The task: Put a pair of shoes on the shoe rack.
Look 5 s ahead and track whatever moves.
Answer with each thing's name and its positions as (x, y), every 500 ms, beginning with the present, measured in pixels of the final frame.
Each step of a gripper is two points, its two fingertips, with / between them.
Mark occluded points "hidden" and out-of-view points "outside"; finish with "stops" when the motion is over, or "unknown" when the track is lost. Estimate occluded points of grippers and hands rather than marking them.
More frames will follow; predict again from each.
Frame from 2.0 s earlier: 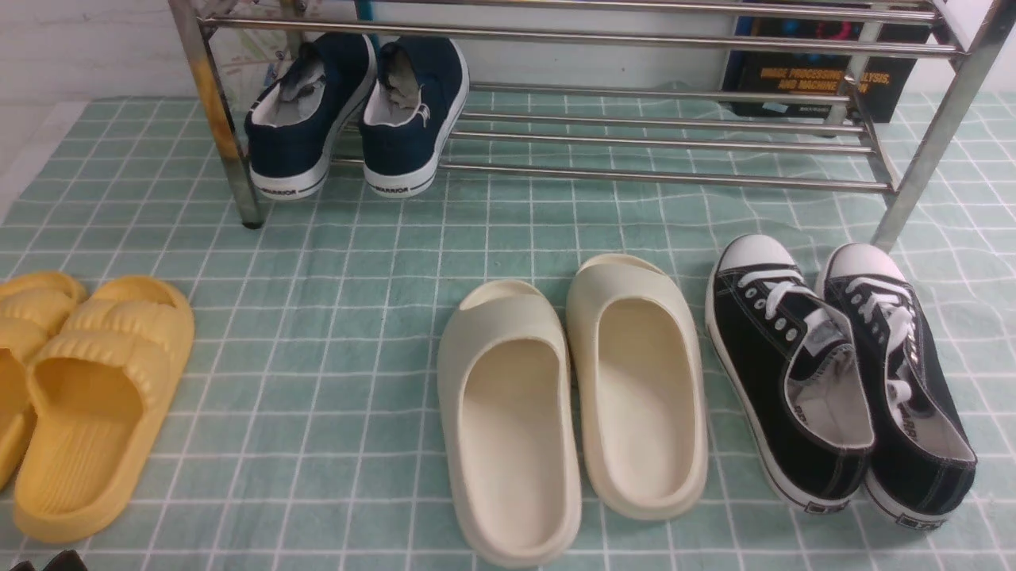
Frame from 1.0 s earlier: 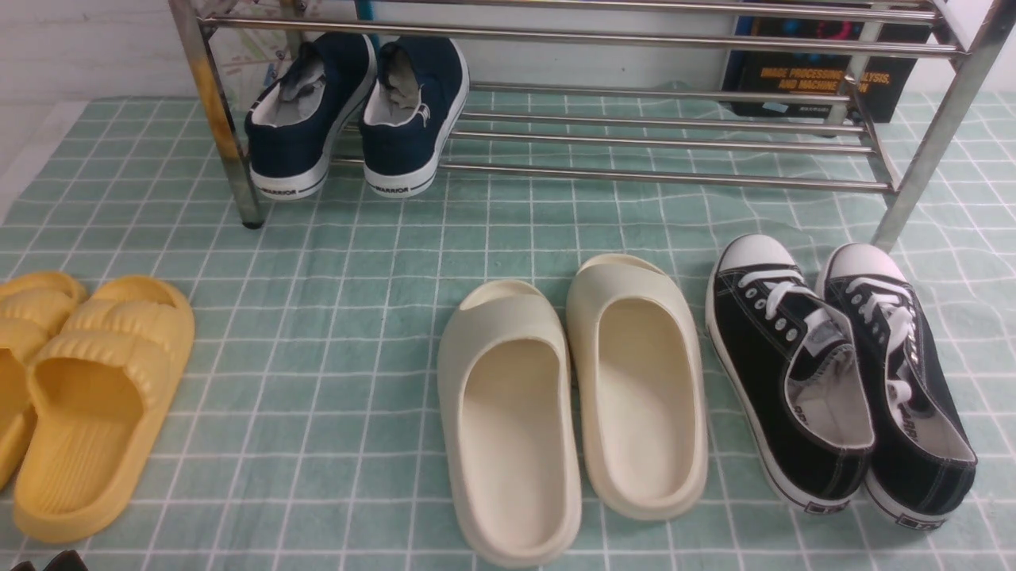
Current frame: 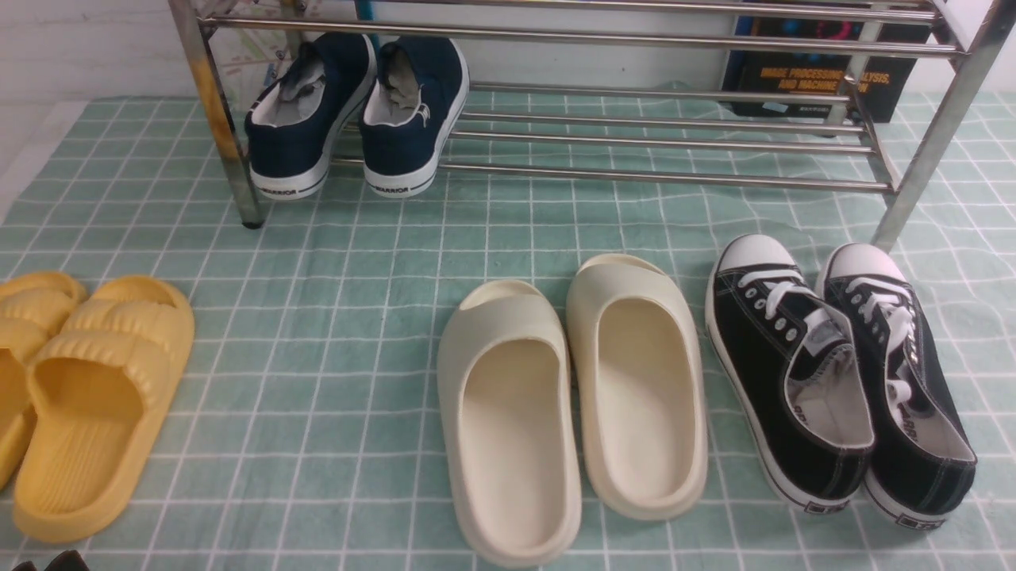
black canvas sneaker: (789, 374) (789, 374) (789, 374) (789, 374) (789, 374) (789, 374) (789, 374) (789, 374) (781, 302) (821, 226) (776, 153)
robot's right gripper: outside outside outside outside outside (992, 436)/(992, 436) (807, 426)/(838, 413) (764, 446)/(801, 426) (792, 388)/(794, 387) (805, 248)/(807, 247) (755, 176)/(757, 175)

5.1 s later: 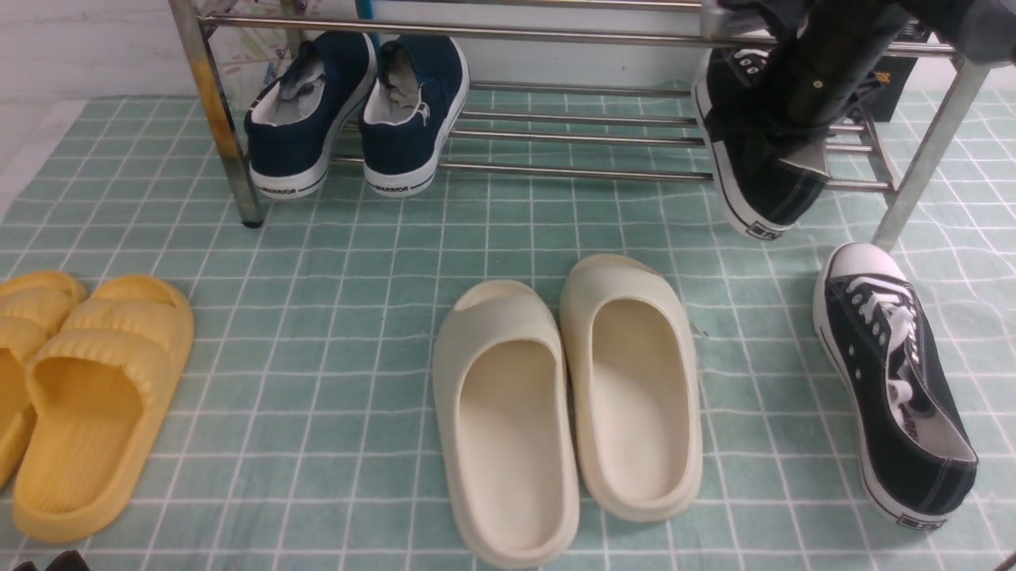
black canvas sneaker: (762, 138) (781, 113) (784, 108) (763, 114) (759, 115) (749, 117) stops
black canvas sneaker: (895, 385) (895, 385) (895, 385) (895, 385) (895, 385) (895, 385) (895, 385) (895, 385) (892, 347) (888, 282) (883, 218)
robot's right gripper: (748, 165)/(750, 165) (766, 134)/(768, 133) (763, 128)/(765, 128) (737, 144)/(739, 143) (727, 139)/(735, 138) (750, 61)/(800, 57) (872, 273)/(927, 268) (865, 478)/(919, 460) (895, 466)/(899, 465) (913, 295)/(917, 294) (894, 268)/(897, 267)

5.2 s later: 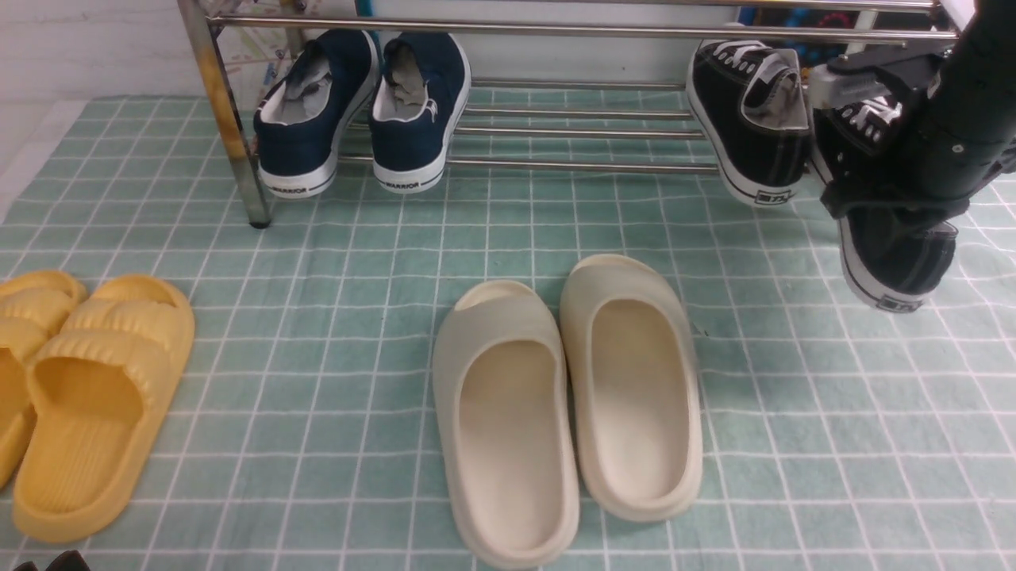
black canvas sneaker: (881, 192) (860, 140) (843, 127) (843, 123) stops
robot's right gripper: (866, 249)/(869, 248) (836, 188)/(839, 187) (816, 166)/(818, 165) (805, 165)/(808, 164) (814, 162)/(816, 161) (824, 144)/(841, 138) (848, 106)/(901, 95) (908, 208)/(908, 208) (878, 178)/(878, 178) (865, 178)/(894, 173) outside

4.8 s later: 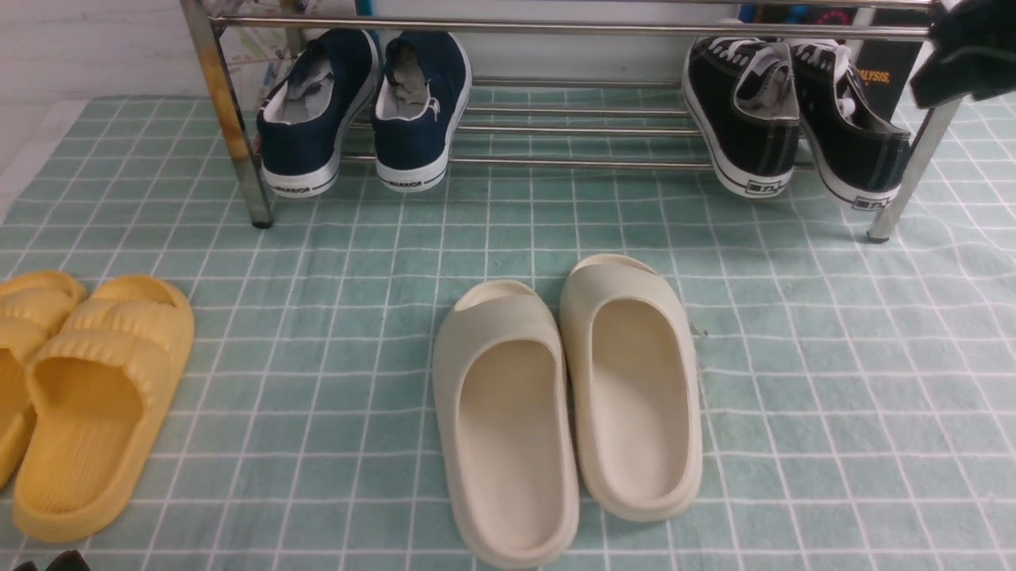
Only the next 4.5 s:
robot's right gripper: (910, 100)/(962, 93) outside outside outside outside outside outside stops

